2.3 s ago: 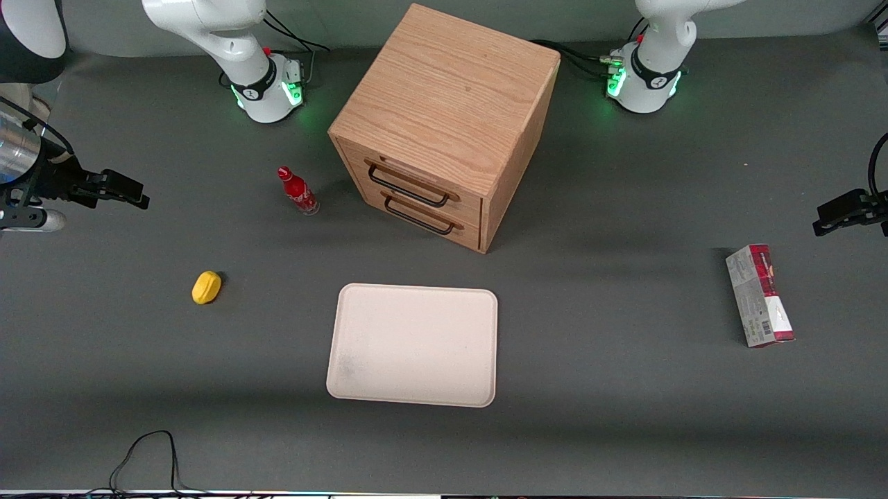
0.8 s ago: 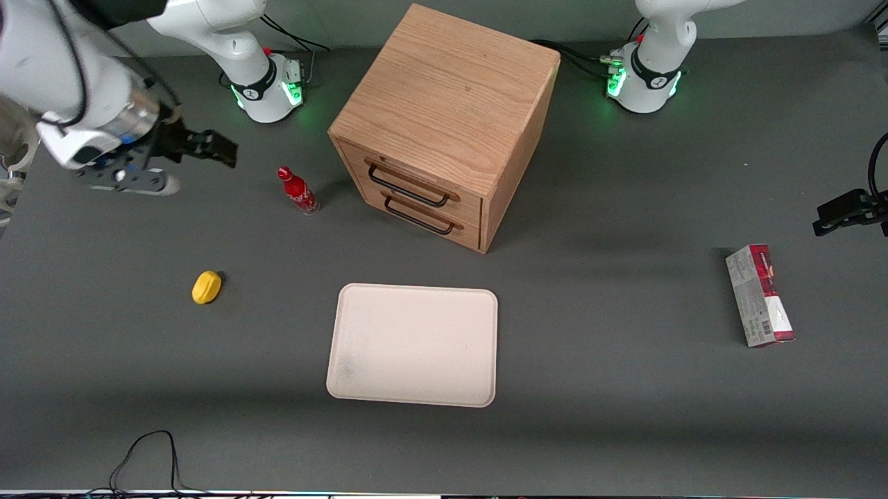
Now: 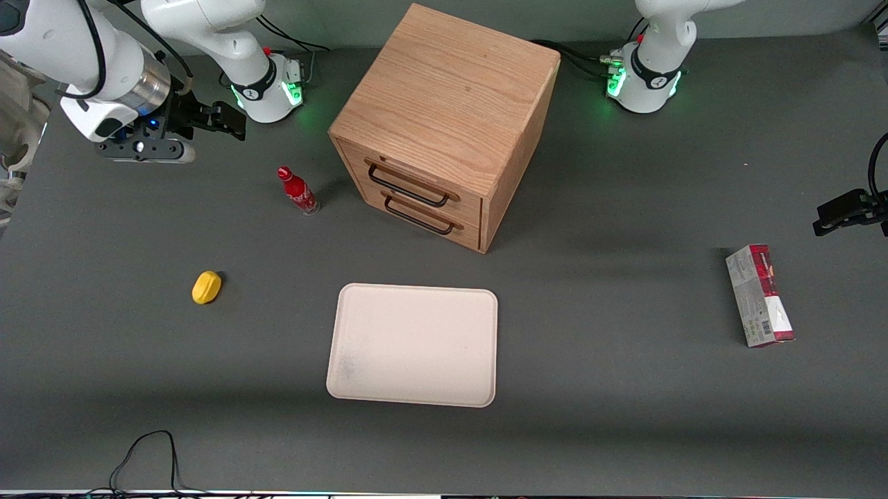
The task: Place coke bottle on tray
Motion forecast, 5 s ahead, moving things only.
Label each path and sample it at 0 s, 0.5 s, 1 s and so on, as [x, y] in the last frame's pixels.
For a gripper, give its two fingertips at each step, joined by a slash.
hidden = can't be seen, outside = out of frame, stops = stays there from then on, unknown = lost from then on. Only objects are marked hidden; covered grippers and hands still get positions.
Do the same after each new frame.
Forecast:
red coke bottle: [298, 191] [298, 191] [298, 191] [298, 191] [298, 191] [299, 191] [299, 193] [289, 200] [244, 208] [234, 249] [252, 286]
gripper: [194, 134]/[242, 135] [222, 142]/[265, 141] [257, 167]/[296, 165] [267, 170]/[304, 169] [270, 175]/[306, 174] [276, 176]/[302, 175] [283, 176]/[296, 176] [274, 181]/[287, 181] [214, 185]/[230, 187] [199, 233]/[215, 235] [191, 280]/[207, 283]

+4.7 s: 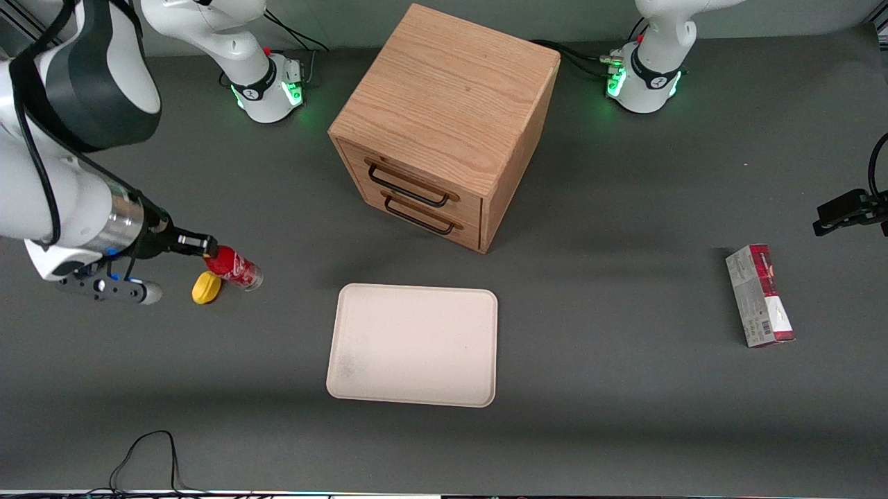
red coke bottle: [233, 266] [263, 298] [293, 329] [320, 357] [334, 369] stops
gripper: [200, 251]/[216, 254] [194, 294]/[210, 297] [259, 331]/[274, 333] [297, 343]/[312, 345] [313, 356]/[327, 358] [323, 353]/[337, 356] [317, 351]/[343, 356] [308, 348]/[348, 356] [285, 330]/[328, 335] [215, 293]/[262, 294] [159, 246]/[207, 245]

